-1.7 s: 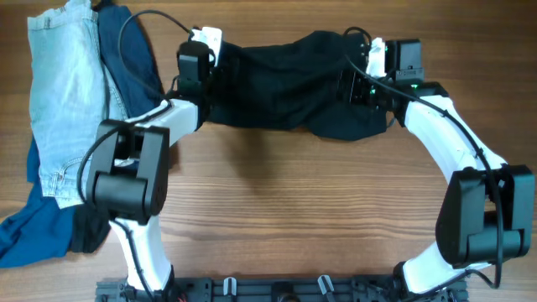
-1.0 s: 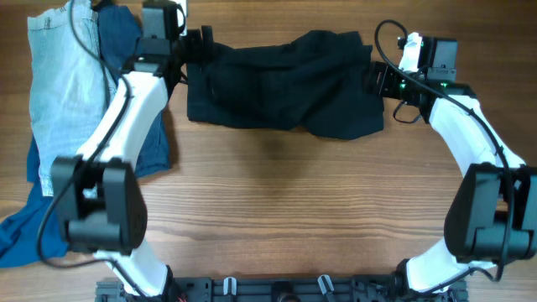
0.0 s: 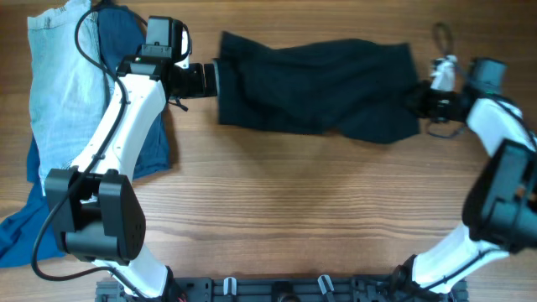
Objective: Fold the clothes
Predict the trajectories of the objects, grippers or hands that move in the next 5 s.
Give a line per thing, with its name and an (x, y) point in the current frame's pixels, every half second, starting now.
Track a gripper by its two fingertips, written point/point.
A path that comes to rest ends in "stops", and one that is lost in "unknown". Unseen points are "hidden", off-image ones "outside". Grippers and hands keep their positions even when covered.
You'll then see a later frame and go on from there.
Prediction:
black shorts: (319, 89) (307, 89) (295, 88) (292, 88) (292, 90) (283, 92) (281, 93) stops
robot's left gripper: (172, 84)/(211, 80) (173, 89)/(212, 85) (125, 66)/(170, 56) stops
robot's right gripper: (397, 96)/(397, 96) (372, 71)/(372, 71) (272, 73)/(273, 72) (230, 81)/(256, 70) (318, 49)/(351, 55) (212, 88)/(241, 80) (224, 63)/(255, 56) (198, 103)/(230, 92) (228, 91)/(264, 80) (311, 48)/(348, 56) (318, 91)/(338, 102)

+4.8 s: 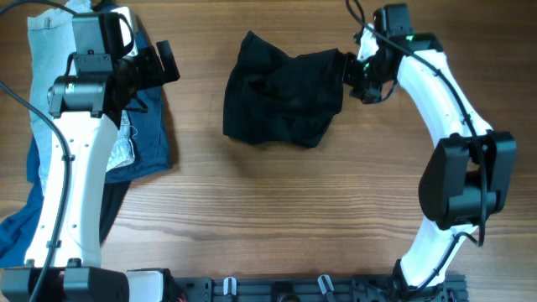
black shorts: (280, 94) (277, 94) (274, 94) (275, 92) (276, 91) (275, 89) (267, 90) (255, 94) (252, 96) stops
robot's left gripper: (127, 65)/(171, 55) (127, 65)/(171, 55) (126, 62)/(171, 53) (129, 63)/(173, 53) (239, 82)/(273, 94) (257, 82)/(257, 82) (212, 87)/(216, 86) (174, 84)/(211, 76) (149, 58)/(189, 45) (65, 58)/(104, 34) (63, 56)/(103, 31)
robot's right gripper: (319, 79)/(350, 93) (317, 82)/(317, 82) (246, 59)/(247, 59) (259, 52)/(291, 61) (365, 22)/(401, 40) (366, 24)/(403, 42) (355, 31)/(392, 46) (327, 40)/(362, 51) (254, 55)/(254, 55) (241, 71)/(245, 68) (231, 94)/(252, 74)

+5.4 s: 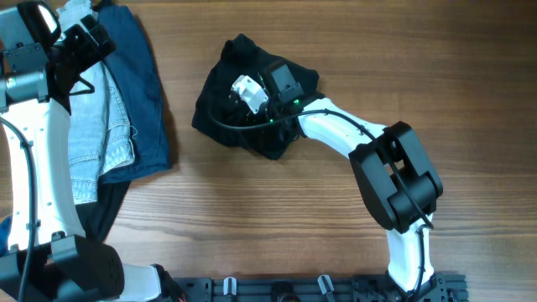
black shorts: (253, 97) (253, 97) (253, 97) (252, 97) (331, 78) (451, 88) (495, 103) (495, 103) (493, 101) (483, 91) (483, 91)
robot's left gripper: (64, 54)/(104, 30) (67, 60)/(106, 36) (68, 61)/(107, 37) (70, 65)/(109, 41) (71, 66)/(109, 42) (96, 61)/(133, 40) (110, 55)/(149, 36) (109, 49)/(147, 30) (108, 48)/(147, 30) (112, 49)/(150, 31) (117, 46)/(158, 31)
robot's right gripper: (233, 132)/(253, 108) (234, 117)/(261, 99) (276, 99)/(309, 105) (282, 112)/(292, 117) (346, 85)/(347, 85) (496, 126)/(496, 127) (514, 124)/(509, 157) outside (483, 101)/(507, 128) (467, 79)/(491, 108) (508, 34)/outside

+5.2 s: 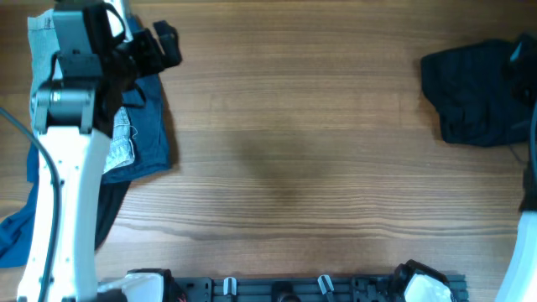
robot's left gripper: (130, 45)/(175, 33) (143, 51)/(191, 40) (142, 49)/(193, 44) (126, 20)/(185, 27) (124, 123)/(174, 129) (136, 158)/(180, 158) (133, 161)/(176, 158) stops
robot's right gripper: (525, 34)/outside (500, 57)/outside (467, 72)/(502, 99) (457, 82)/(489, 108) (456, 82)/(489, 108) (456, 82)/(489, 108) (456, 82)/(489, 108) (452, 79)/(485, 105) (401, 73)/(453, 69) (374, 152)/(412, 153) (373, 157)/(420, 150)

